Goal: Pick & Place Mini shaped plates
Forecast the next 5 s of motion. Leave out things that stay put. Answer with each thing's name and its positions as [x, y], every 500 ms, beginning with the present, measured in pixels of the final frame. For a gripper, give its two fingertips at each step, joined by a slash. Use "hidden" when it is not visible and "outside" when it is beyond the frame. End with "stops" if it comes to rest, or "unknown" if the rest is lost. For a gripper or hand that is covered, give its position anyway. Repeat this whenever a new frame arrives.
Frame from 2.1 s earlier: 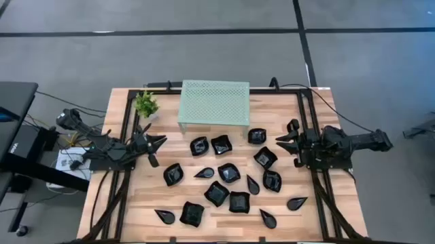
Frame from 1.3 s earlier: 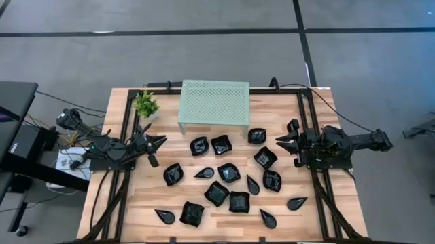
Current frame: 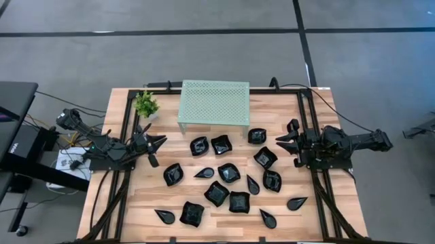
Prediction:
black teardrop mini plate: [205, 174] [205, 174] [205, 174] [205, 174] [205, 174] [205, 174] [205, 174] [205, 174] [203, 173] [203, 139] [198, 118]
robot's left gripper: [166, 137]/[167, 138] [166, 136]/[167, 138] [166, 135]/[167, 137] [164, 137]/[164, 139] [172, 133]/[173, 138] [200, 150]/[202, 156] [201, 165]/[202, 170] [200, 167]/[202, 171] [199, 170]/[199, 170] [202, 143]/[202, 144] [188, 101]/[188, 101]
robot's right gripper: [275, 142]/[275, 139] [275, 142]/[275, 139] [275, 142]/[275, 139] [276, 142]/[275, 139] [280, 138]/[280, 134] stops

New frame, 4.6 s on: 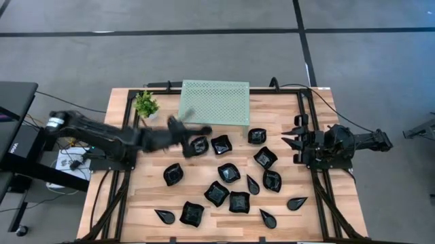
black teardrop mini plate: [203, 131] [196, 114] [192, 101] stops
black teardrop mini plate: [165, 216] [165, 216] [165, 216] [165, 216] [165, 216] [165, 216] [165, 216] [165, 216] [165, 216] [174, 197] [189, 165]
robot's left gripper: [199, 128]/[199, 128] [188, 101]/[188, 101] [187, 101]/[187, 101] [185, 104]/[185, 104] [184, 101]/[186, 103] [188, 124]/[188, 128] [181, 196]/[180, 200] [170, 209]/[169, 214] [167, 208]/[165, 213] [168, 210]/[168, 211] [192, 172]/[192, 173]
robot's right gripper: [281, 137]/[282, 133] [274, 134]/[274, 131] [242, 137]/[242, 134] stops

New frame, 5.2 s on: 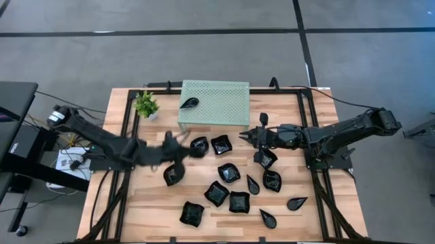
black teardrop mini plate: [194, 152] [194, 125] [193, 108] [192, 105] [191, 102] [192, 111] [194, 128] [196, 144] [185, 161] [173, 178] [168, 188]
robot's left gripper: [196, 148]/[196, 148] [197, 118]/[197, 118] [193, 98]/[193, 98] [188, 100]/[188, 100] [188, 100]/[188, 100] [189, 99]/[190, 99] [191, 111]/[191, 111] [198, 143]/[198, 143] [176, 178]/[175, 178] [167, 182]/[167, 183] [171, 177]/[171, 178]
robot's right gripper: [239, 136]/[239, 133] [238, 135]/[239, 133] [238, 134]/[239, 132] [239, 131]/[239, 128] [239, 131]/[239, 128] [239, 131]/[239, 128] [238, 131]/[239, 128] [212, 158]/[212, 156] [204, 174]/[203, 171] [205, 176]/[203, 170] [205, 177]/[202, 170]

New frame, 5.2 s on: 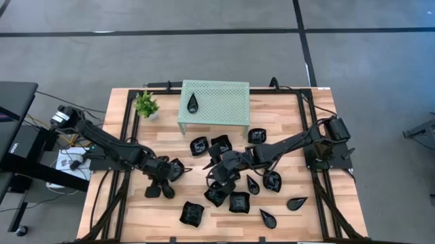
robot's left gripper: [168, 184]/[167, 185] [168, 185]/[168, 185] [183, 187]/[182, 191] [183, 199]/[184, 203] [165, 203]/[166, 206] [162, 204]/[164, 207] [164, 204]/[165, 207] [165, 205]/[165, 205] [183, 202]/[183, 202] [204, 134]/[204, 134] [192, 108]/[192, 108]
robot's right gripper: [205, 177]/[203, 170] [206, 177]/[203, 170] [205, 174]/[203, 167] [230, 156]/[229, 150] [240, 146]/[239, 141] stops

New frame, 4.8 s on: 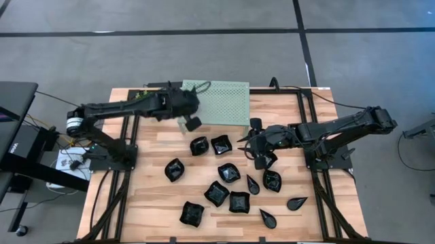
robot's left gripper: [194, 107]/[194, 107] [193, 110]/[193, 110] [193, 108]/[193, 108] [193, 106]/[193, 106] [193, 105]/[195, 106] [198, 107]/[201, 109] [210, 151]/[211, 154] [200, 147]/[200, 150] [188, 139]/[189, 142] stops
robot's right gripper: [237, 148]/[237, 142] [237, 148]/[237, 142] [238, 148]/[237, 142] [238, 148]/[237, 142] [238, 148]/[237, 142] [238, 148]/[237, 142] [239, 152]/[239, 146] [241, 186]/[240, 180] [255, 196]/[254, 191] [256, 196]/[255, 191] [249, 195]/[249, 194]

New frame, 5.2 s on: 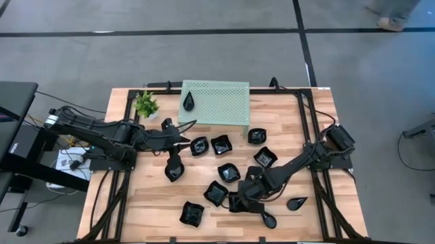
black teardrop mini plate: hidden [231, 166] [222, 165] [216, 164] [216, 164] [215, 165] [212, 166] [207, 158] [202, 144] [196, 129] [190, 105]
robot's left gripper: [191, 141]/[192, 144] [209, 164]/[208, 167] [219, 168]/[217, 174] [219, 168]/[217, 173] [217, 171]/[215, 176] [214, 171]/[212, 176] [215, 172]/[214, 174] [215, 173]/[214, 173] [214, 175]/[213, 176] [198, 137]/[198, 138] [192, 115]/[192, 116]
robot's right gripper: [248, 192]/[248, 192] [230, 174]/[230, 174] [222, 172]/[222, 172] [217, 173]/[217, 173] [217, 173]/[217, 173] [216, 173]/[216, 173] [215, 173]/[215, 173] [215, 174]/[214, 171] [219, 170]/[218, 165] [237, 175]/[236, 169] [239, 167]/[238, 162]

